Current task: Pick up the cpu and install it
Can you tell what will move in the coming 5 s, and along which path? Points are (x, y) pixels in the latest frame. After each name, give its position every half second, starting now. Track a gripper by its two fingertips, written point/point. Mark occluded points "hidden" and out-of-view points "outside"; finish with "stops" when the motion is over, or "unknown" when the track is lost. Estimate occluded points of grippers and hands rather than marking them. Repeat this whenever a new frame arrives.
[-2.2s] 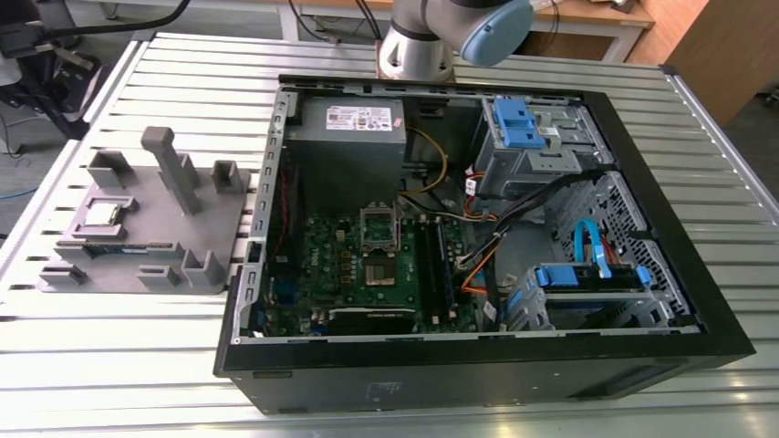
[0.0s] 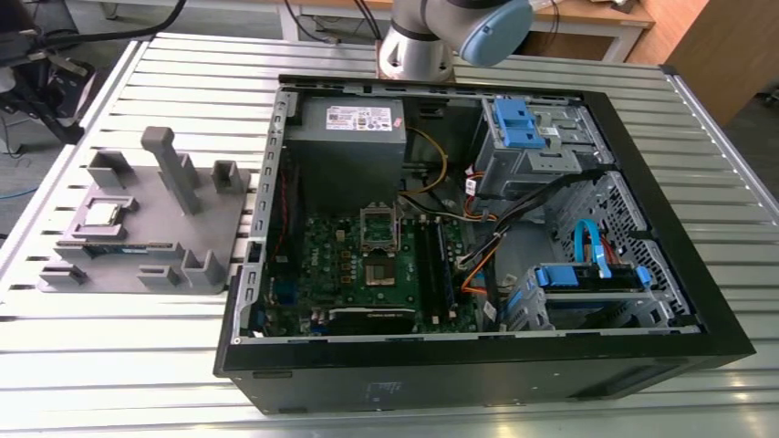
gripper: (82, 150)/(82, 150) (81, 151)/(81, 151) (80, 153)/(79, 153) (77, 155)/(77, 155) (75, 157)/(74, 156) (75, 158)/(74, 157) (75, 158)/(74, 158) (75, 158)/(74, 158) (83, 158)/(66, 157) (90, 158)/(58, 156) (95, 157)/(51, 155)

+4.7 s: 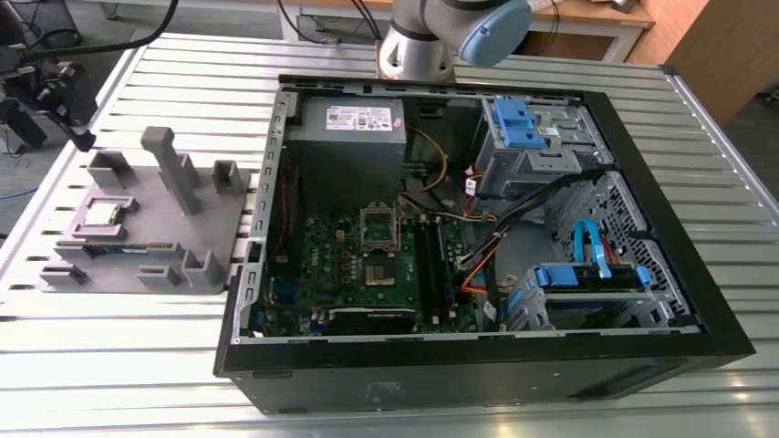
gripper: (92, 157)/(55, 156) (95, 157)/(51, 155) (96, 158)/(52, 156) (97, 160)/(54, 158) (99, 163)/(56, 161) (101, 165)/(58, 163) (102, 167)/(60, 165) (104, 169)/(62, 167) (106, 171)/(64, 170) stops

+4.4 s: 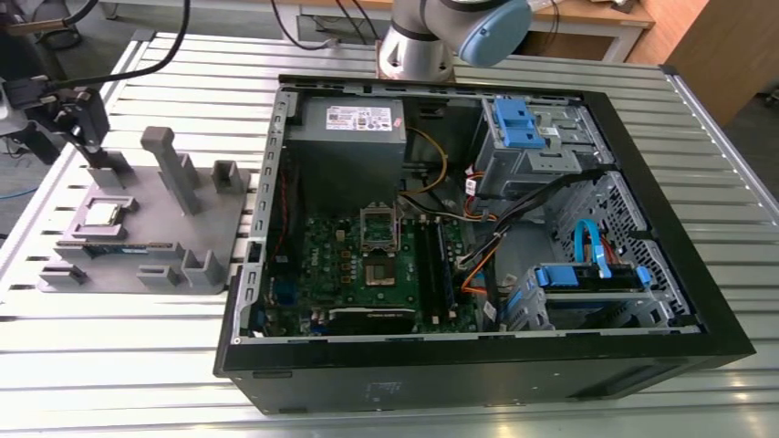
gripper: (107, 173)/(65, 171) (108, 175)/(67, 173) (110, 177)/(69, 175) (112, 180)/(71, 178) (114, 182)/(73, 180) stops

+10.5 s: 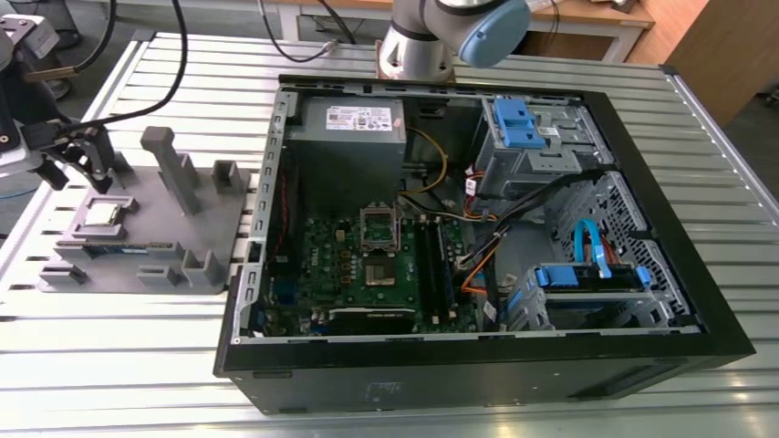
gripper: (113, 198)/(74, 196) (113, 199)/(74, 197) (113, 202)/(75, 201) (114, 206)/(77, 204) (115, 208)/(77, 207) (116, 210)/(78, 208) (117, 212)/(81, 211) stops

